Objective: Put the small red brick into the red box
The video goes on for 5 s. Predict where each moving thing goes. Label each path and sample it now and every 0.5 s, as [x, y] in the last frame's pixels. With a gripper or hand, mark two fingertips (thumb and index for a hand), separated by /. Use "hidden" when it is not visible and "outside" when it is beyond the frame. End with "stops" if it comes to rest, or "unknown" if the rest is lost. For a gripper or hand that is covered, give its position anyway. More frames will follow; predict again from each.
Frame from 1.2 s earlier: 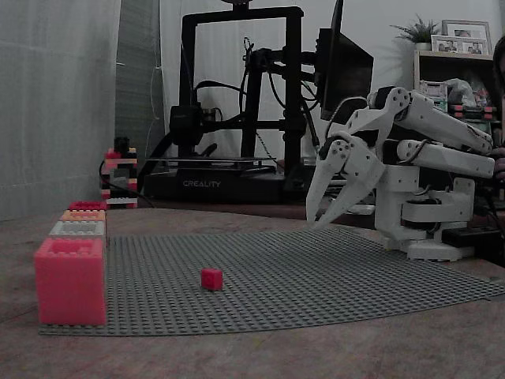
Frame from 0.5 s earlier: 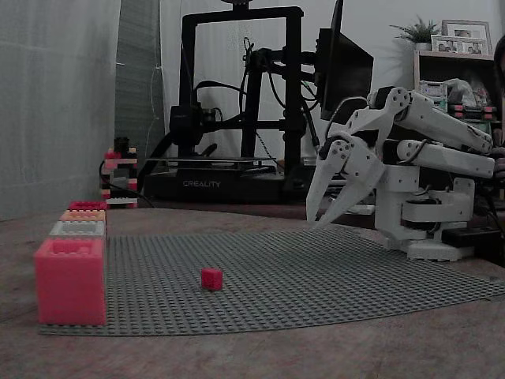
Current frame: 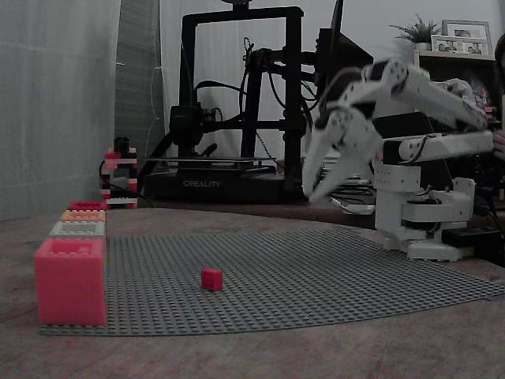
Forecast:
small red brick: [211, 280] [211, 280] [211, 280] [211, 280] [207, 272] [170, 224] [104, 159] [92, 182] hidden hidden hidden
human hand: [497, 140]/[492, 133] [481, 121]/[474, 126] [469, 119]/[458, 122] [466, 121]/[455, 125] [466, 122]/[454, 125] [461, 122]/[451, 126] [452, 123]/[444, 129] [449, 126]/[441, 132] [451, 126]/[442, 132] [474, 118]/[464, 127] [494, 129]/[486, 137]
gripper: [307, 198]/[307, 198] [270, 171]/[254, 162] [236, 236]/[219, 235] [224, 274]/[206, 276] [225, 286]/[219, 286] [161, 231]/[155, 229] [100, 169]/[97, 165] [89, 191]/[87, 188] [88, 193]/[81, 184] [101, 157]/[101, 157] [232, 198]/[232, 198]

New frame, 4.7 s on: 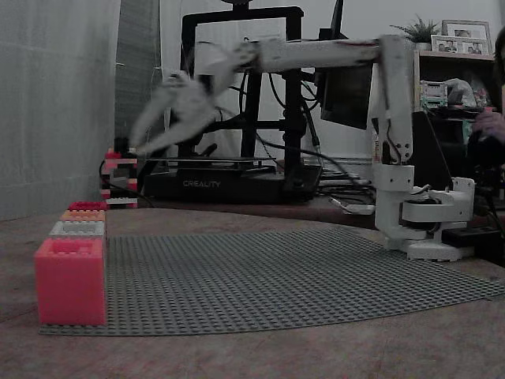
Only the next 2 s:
human hand: [483, 114]/[473, 125] [498, 138]/[492, 143] [500, 161]/[496, 154] [499, 167]/[496, 159] outside
gripper: [144, 155]/[144, 155] [273, 220]/[273, 220] [313, 232]/[313, 232] stops

